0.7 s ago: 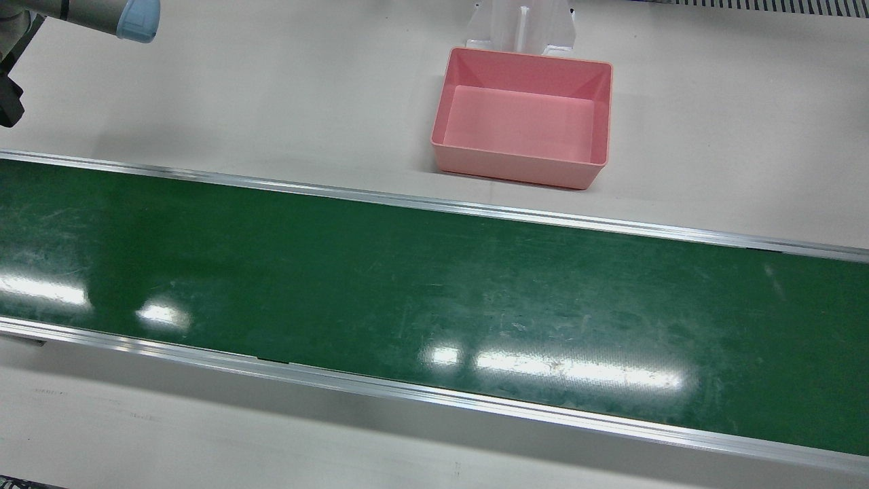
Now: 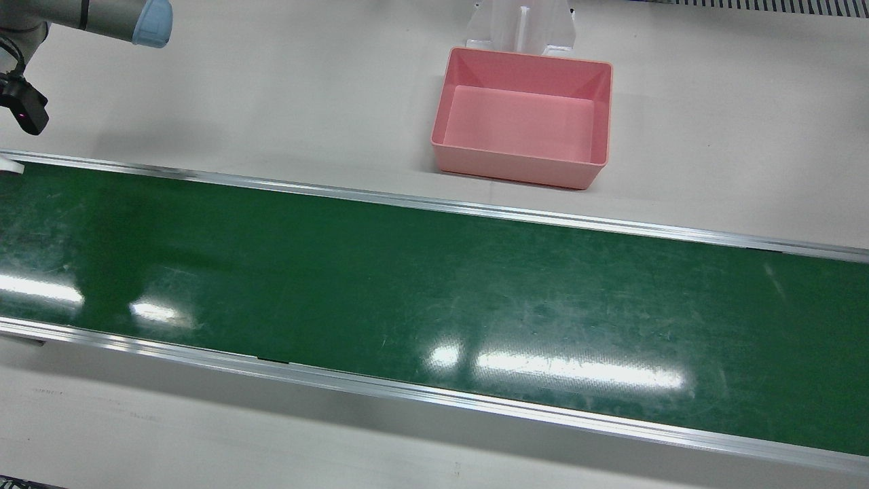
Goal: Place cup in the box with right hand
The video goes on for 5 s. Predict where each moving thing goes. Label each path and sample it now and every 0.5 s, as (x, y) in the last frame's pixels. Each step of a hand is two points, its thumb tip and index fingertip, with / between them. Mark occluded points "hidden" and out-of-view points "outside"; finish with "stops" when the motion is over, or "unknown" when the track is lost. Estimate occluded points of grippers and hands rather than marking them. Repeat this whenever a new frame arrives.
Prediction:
light blue plastic cup: hidden hidden hidden (818, 350) (715, 332) (612, 314) (508, 299) (405, 285) (307, 272) (224, 260) (144, 249)
five-fingered robot hand: (23, 170)/(0, 265) (44, 174)/(0, 272) (64, 178)/(0, 279) (82, 182)/(5, 286) (95, 186)/(18, 296) (108, 190)/(32, 305) (120, 194)/(52, 308) (130, 196)/(69, 311) (134, 190)/(73, 311) (145, 199)/(85, 312) (159, 211)/(100, 314)

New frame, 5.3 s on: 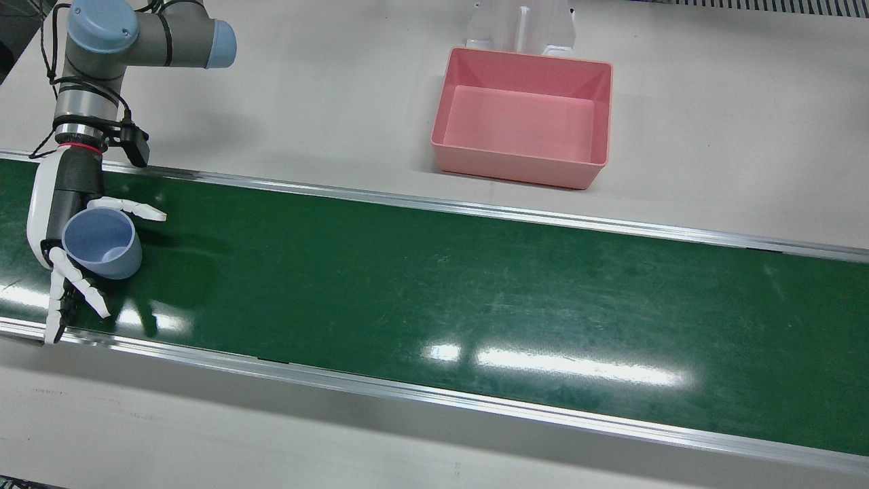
light blue plastic cup: (102, 243) (163, 181) (224, 118) (292, 63) (392, 36) (484, 13) (490, 44) (495, 74) (499, 96) stops
five-fingered robot hand: (166, 217)/(107, 315) (203, 160)/(176, 239) (241, 103)/(245, 162) (292, 54)/(320, 95) (399, 40)/(423, 67) (498, 28)/(517, 43) (511, 41)/(513, 69) (524, 54)/(508, 94) (484, 71)/(446, 123) (303, 98)/(230, 162) (122, 125)/(14, 201)

